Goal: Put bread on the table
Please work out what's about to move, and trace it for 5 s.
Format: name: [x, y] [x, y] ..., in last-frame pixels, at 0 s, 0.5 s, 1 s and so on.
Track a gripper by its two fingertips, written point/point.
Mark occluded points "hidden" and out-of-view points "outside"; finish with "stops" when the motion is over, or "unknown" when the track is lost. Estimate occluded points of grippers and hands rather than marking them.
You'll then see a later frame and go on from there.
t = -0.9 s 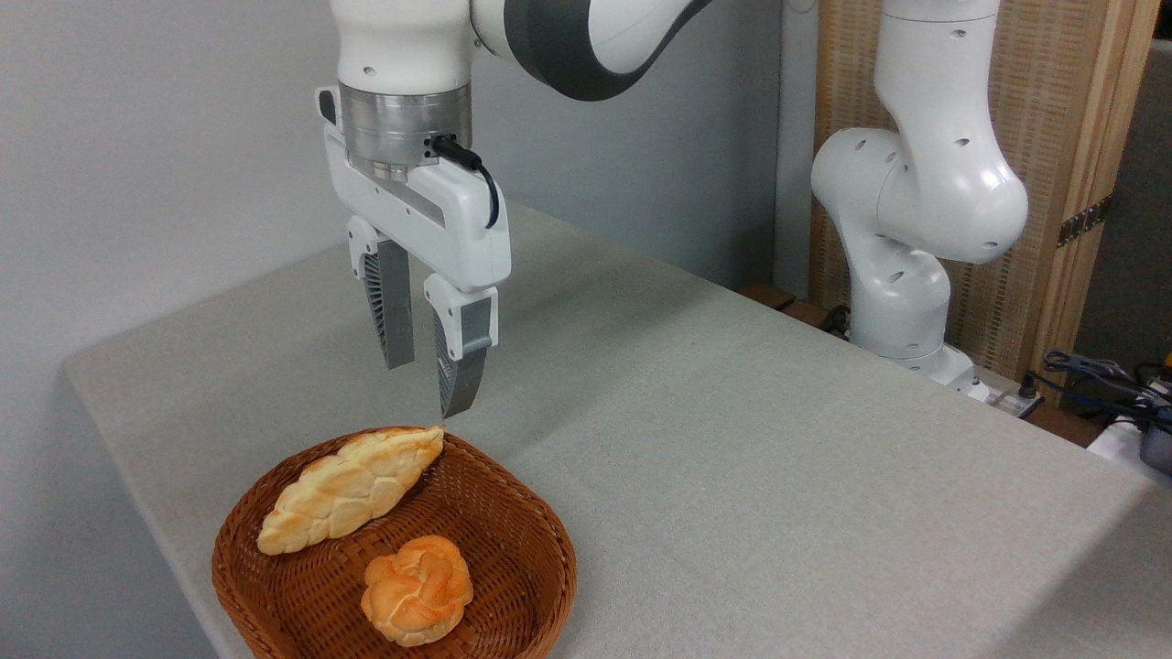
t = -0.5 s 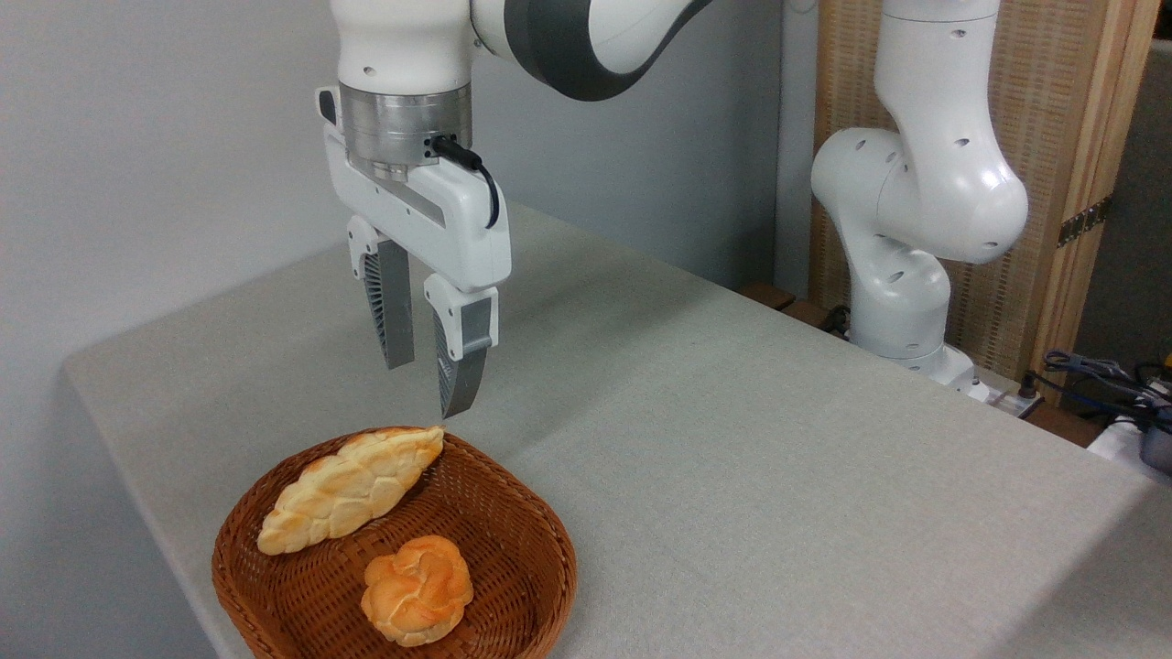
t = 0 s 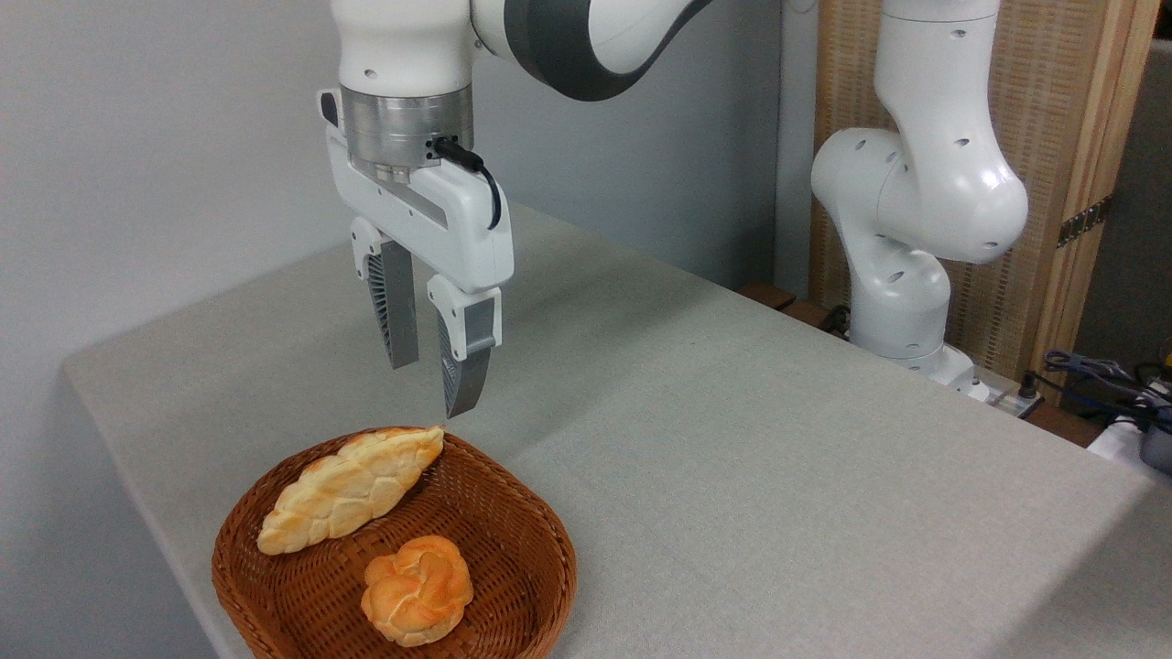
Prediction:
long braided bread: [350, 489] [350, 489] [350, 489] [350, 489] [350, 490] [353, 493] [356, 500] [357, 502] [353, 499] [344, 485] [410, 410]
robot gripper: [405, 366]/[460, 414] [367, 383]/[418, 435] [335, 401]/[378, 454] [342, 430]/[384, 481] [356, 457]/[397, 505] [360, 464]/[396, 505] [364, 469]/[393, 501] [364, 470]/[390, 498] [359, 464]/[383, 492] [352, 447]/[374, 474] [410, 375]/[434, 399]

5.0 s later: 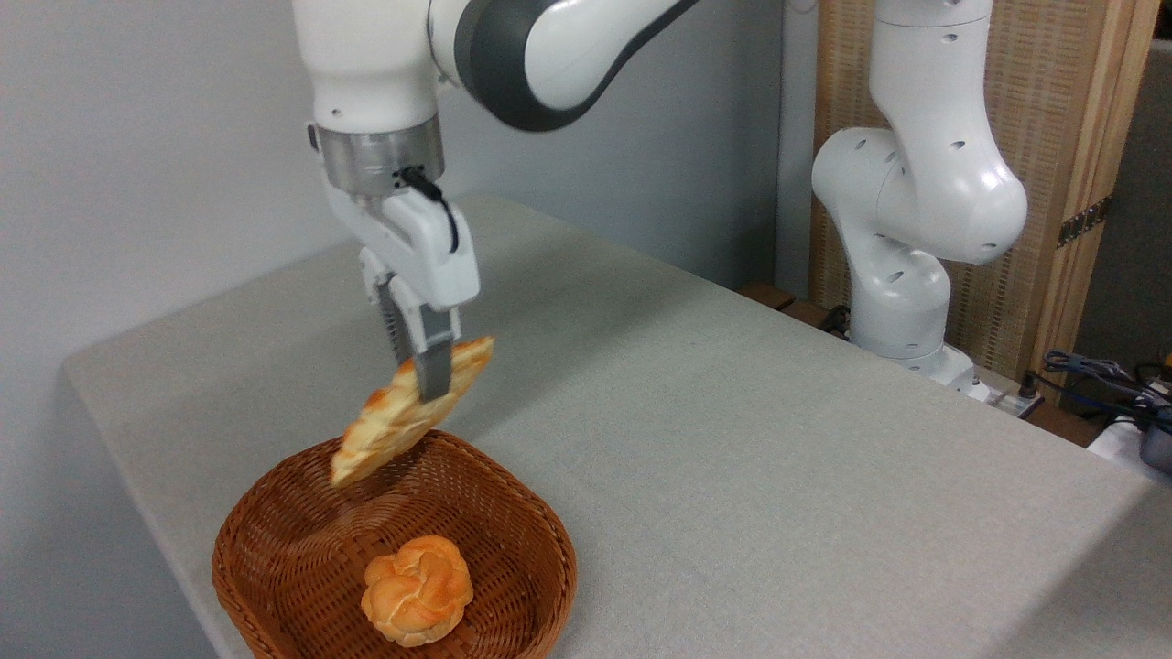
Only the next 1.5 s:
long braided bread: [410, 410] [511, 351] [536, 376] [586, 439]
robot gripper: [410, 375]/[434, 399] [505, 324]/[527, 344] [509, 335]/[534, 361] [471, 337]/[511, 384]

